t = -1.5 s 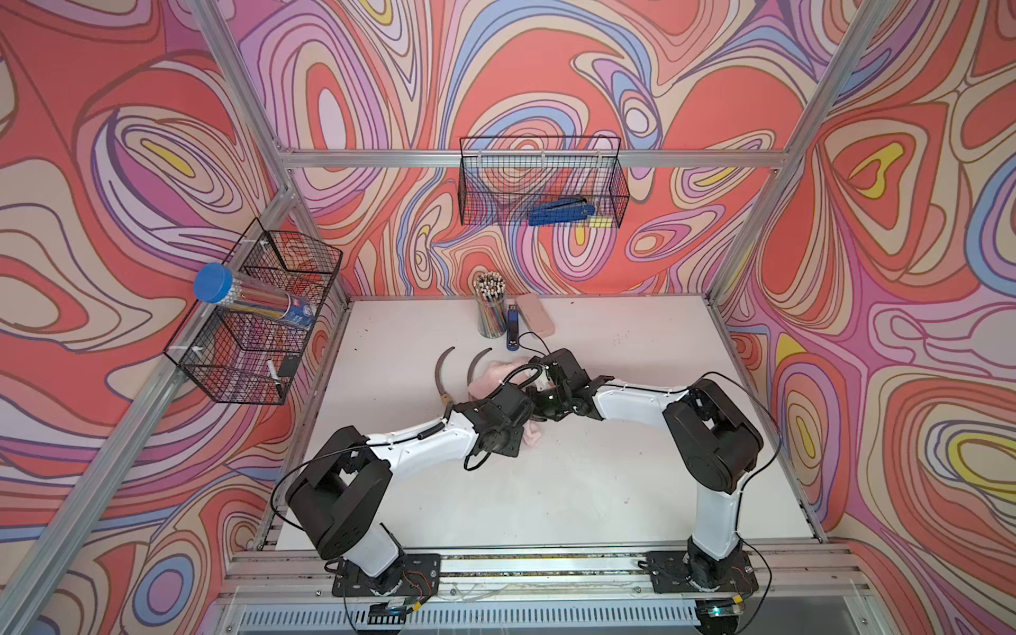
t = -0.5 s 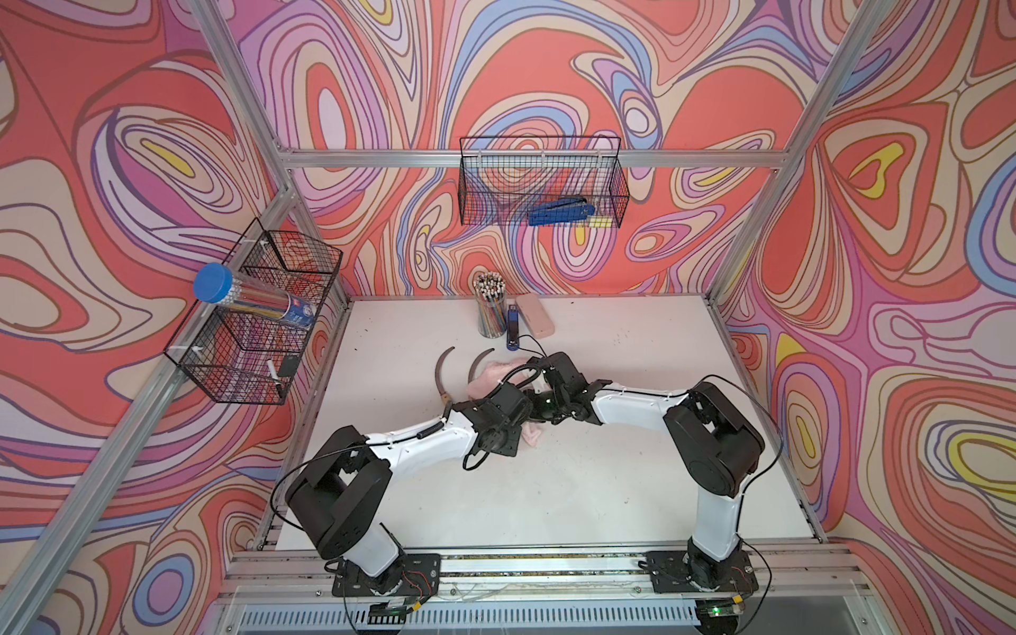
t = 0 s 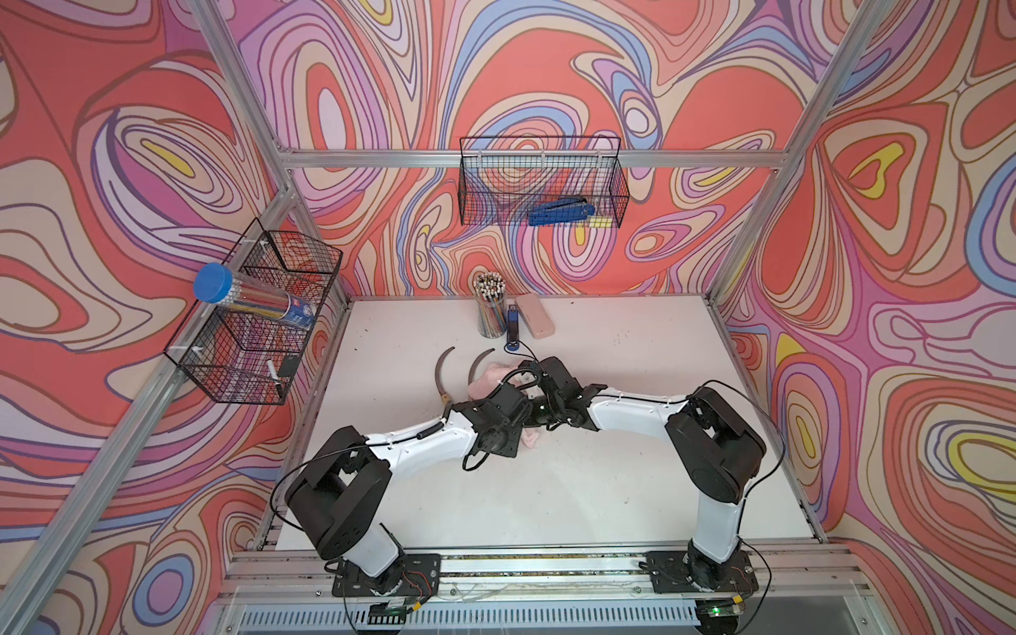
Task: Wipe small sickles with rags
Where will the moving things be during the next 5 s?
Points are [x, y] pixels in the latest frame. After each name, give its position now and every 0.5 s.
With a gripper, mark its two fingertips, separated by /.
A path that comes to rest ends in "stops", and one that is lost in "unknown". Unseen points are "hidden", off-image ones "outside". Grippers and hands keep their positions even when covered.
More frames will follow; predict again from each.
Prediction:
pink rag: [506, 398] [546, 380] [586, 362] [625, 344] [603, 320] [581, 295] [556, 334] [536, 365] [531, 366] [542, 366] [574, 364]
orange-handled sickle: hidden hidden hidden [525, 387] [541, 393] [557, 398] hidden hidden hidden hidden hidden
robot's left gripper: [499, 438]/[509, 441] [503, 435]/[513, 438] [501, 432]/[511, 435] [502, 434]/[513, 436] [528, 436]/[538, 442] [526, 438]/[536, 443] [527, 440]/[537, 446] [522, 436]/[532, 441] [522, 437]/[532, 442] [523, 438]/[533, 443] [533, 434]/[544, 439]
robot's right gripper: [505, 418]/[507, 418] [537, 399]/[539, 400] [566, 344]/[568, 345] [609, 321]/[612, 322] [594, 333]/[597, 333] [578, 287]/[581, 288] [549, 365]/[551, 365] [548, 390]/[551, 391] [542, 387]/[545, 387] [546, 394]/[548, 394] [581, 387]/[583, 388]

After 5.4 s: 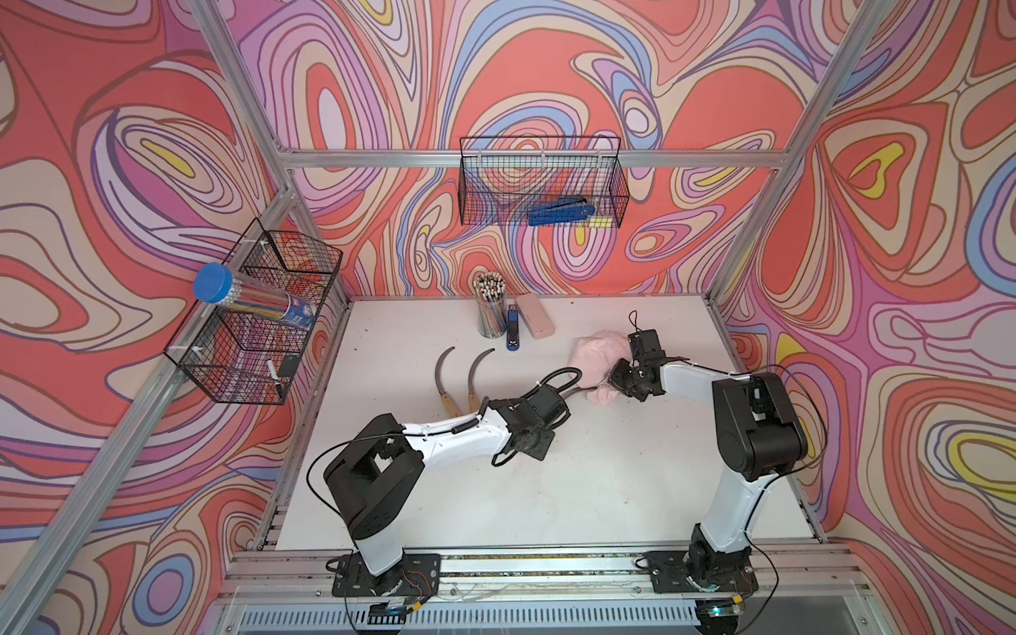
pink rag: [600, 362] [591, 372] [604, 367] [587, 370] [556, 376] [578, 367] [583, 369] [568, 375] [589, 366] [580, 370] [553, 376]
robot's right gripper: [614, 384]/[616, 386] [585, 386]/[587, 387] [602, 370]/[605, 370] [554, 362]/[556, 362] [525, 383]/[528, 383] [566, 377]/[568, 378] [575, 378]/[577, 379] [549, 385]/[551, 386] [612, 370]/[614, 371] [570, 370]/[573, 371] [527, 392]/[530, 392]

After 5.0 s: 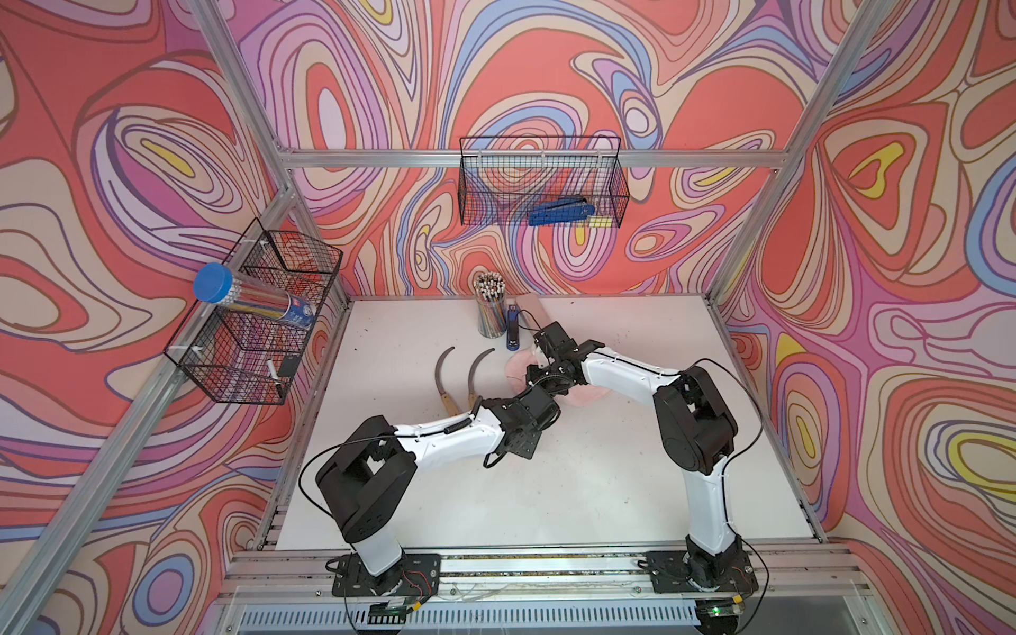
pink rag: [551, 376] [571, 369] [579, 366] [580, 364] [581, 362] [600, 354] [631, 351] [664, 366] [680, 364] [626, 347] [633, 359]
orange-handled sickle: hidden [552, 389] [552, 389] [551, 390] [550, 390] [553, 386] [563, 383] [589, 387] [618, 384] [608, 362] [603, 356]
robot's left gripper: [511, 434]/[522, 439] [518, 430]/[529, 434] [529, 424]/[539, 429] [516, 432]/[526, 436] [515, 431]/[525, 436] [522, 429]/[532, 434] [530, 420]/[540, 424] [536, 421]/[546, 426] [513, 430]/[514, 430] [506, 425]/[523, 431] [568, 394]/[590, 404]
robot's right gripper: [527, 392]/[530, 392] [566, 380]/[568, 381] [581, 379]/[584, 380] [543, 390]/[546, 390] [579, 373]/[582, 374] [623, 368]/[626, 369] [651, 324]/[654, 325] [682, 359]/[684, 361] [698, 355]/[701, 356] [625, 336]/[627, 337] [628, 346]/[630, 347]

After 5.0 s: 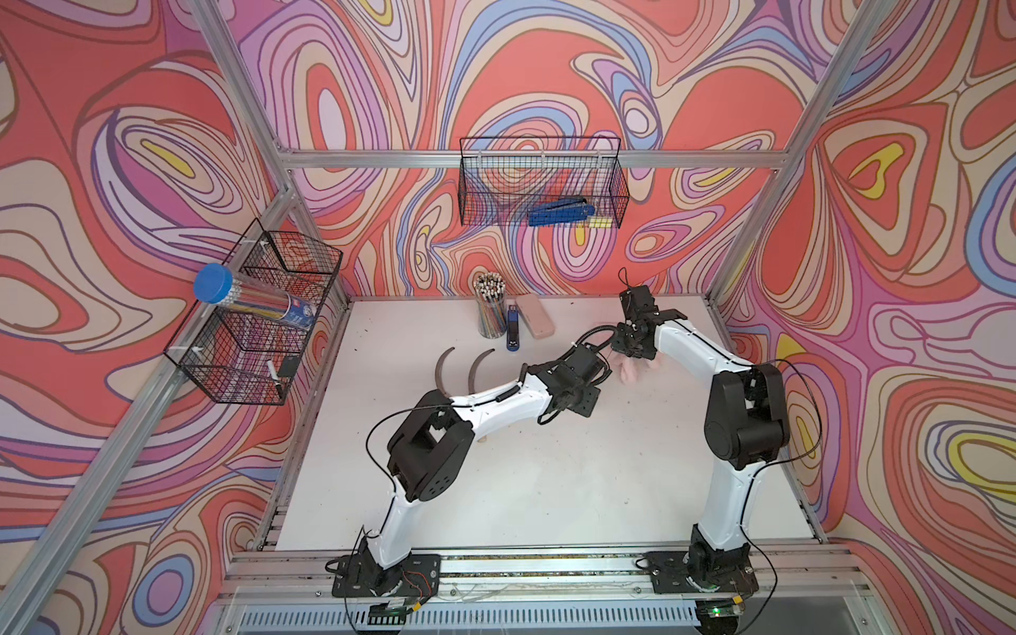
pink rag: [633, 359] [633, 356] [633, 357] [633, 357] [632, 359] [645, 354] [605, 338] [547, 340] [536, 355] [536, 360] [568, 359]
orange-handled sickle: [603, 356] [602, 358] [595, 361] [591, 364] [541, 384] [527, 391] [557, 395] stops
robot's left gripper: [569, 389]/[591, 399] [560, 396]/[583, 406] [568, 388]/[586, 398] [572, 391]/[578, 394] [517, 418]/[527, 421] [507, 429]/[517, 432] [519, 433]/[527, 440] stops
robot's right gripper: [627, 347]/[630, 348] [632, 346]/[635, 348] [630, 346]/[633, 348] [630, 346]/[633, 348] [659, 359]/[661, 361] [659, 355]/[661, 357] [629, 329]/[631, 330] [554, 346]/[556, 346] [541, 382]/[543, 383] [535, 390]/[537, 391] [599, 378]/[601, 380]

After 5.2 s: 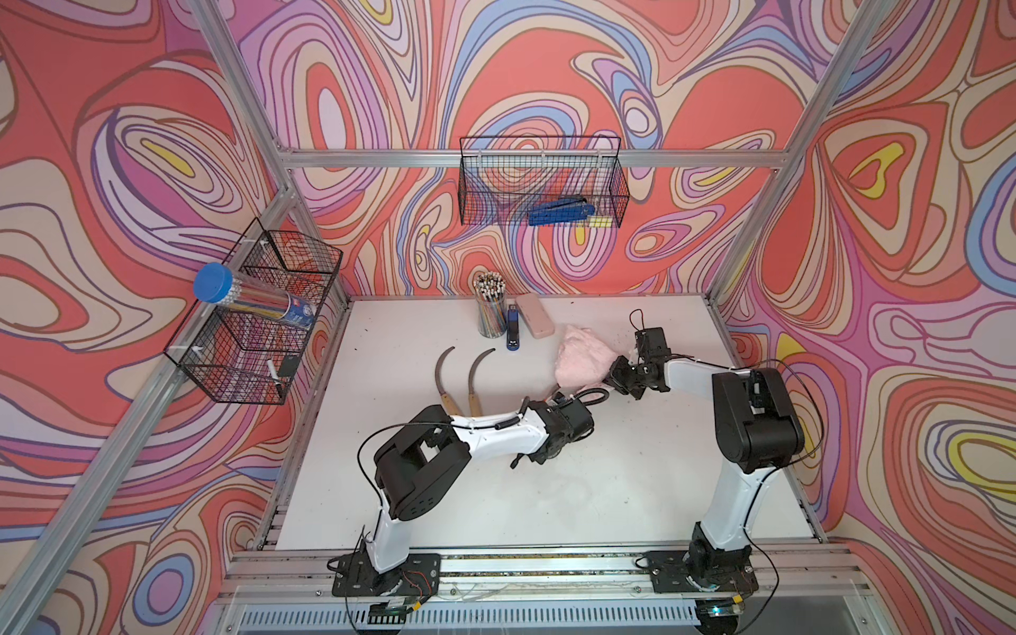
pink rag: [583, 359] [611, 363] [565, 361] [548, 362] [561, 359] [597, 357] [630, 365] [637, 372] [592, 377] [548, 384] [515, 409]
orange-handled sickle: [554, 395] [550, 394] [549, 394] [549, 394] [550, 394] [550, 394] [541, 389] [535, 379] [535, 358] [532, 339] [513, 334]
robot's left gripper: [518, 431]/[526, 437] [515, 430]/[522, 436] [514, 430]/[522, 436] [514, 431]/[522, 438] [516, 431]/[525, 438] [516, 430]/[524, 437] [506, 433]/[514, 438] [542, 423]/[551, 423] [539, 406]/[544, 403] [521, 391]/[525, 388] [504, 385]/[509, 382]
robot's right gripper: [606, 381]/[608, 383] [633, 383]/[635, 385] [567, 368]/[570, 368] [541, 386]/[543, 387] [574, 377]/[576, 378] [619, 379]/[621, 381] [657, 367]/[659, 369] [642, 367]/[644, 368] [601, 365]/[604, 366] [534, 381]/[537, 381] [495, 408]/[497, 407]

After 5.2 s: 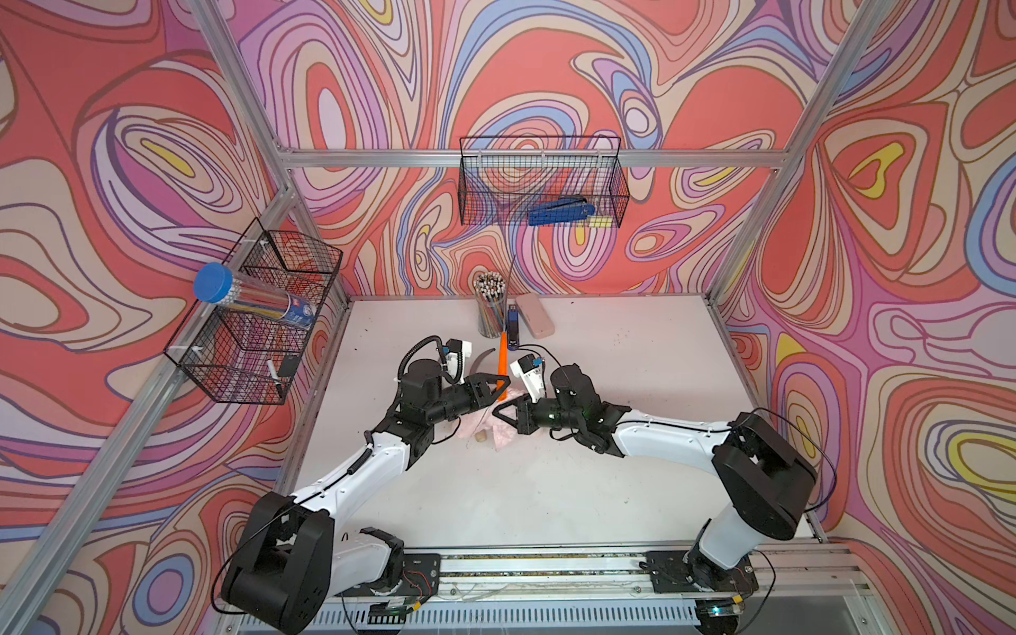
pink rag: [500, 421] [495, 425] [491, 418] [504, 411] [527, 397] [557, 380] [562, 375] [537, 378] [518, 388] [509, 399] [494, 414]
orange-handled sickle: [503, 332] [495, 325] [495, 324] [498, 327] [522, 337] [556, 352] [549, 360] [519, 359] [491, 350] [485, 340] [487, 330]
robot's left gripper: [504, 384]/[509, 381] [498, 381]/[504, 378] [501, 378]/[506, 376] [503, 384]/[508, 381] [507, 385]/[512, 382] [547, 403]/[553, 402] [551, 409]/[556, 407] [515, 406]/[520, 403] [496, 396]/[499, 391] [492, 387]/[494, 383] [495, 379]/[498, 375]
robot's right gripper: [492, 412]/[494, 411] [483, 416]/[484, 415] [498, 406]/[500, 406] [492, 412]/[493, 412] [537, 380]/[539, 380] [559, 365]/[562, 366] [566, 358]/[568, 359] [510, 383]/[512, 383] [492, 384]/[494, 384] [507, 387]/[509, 388] [494, 403]/[496, 403]

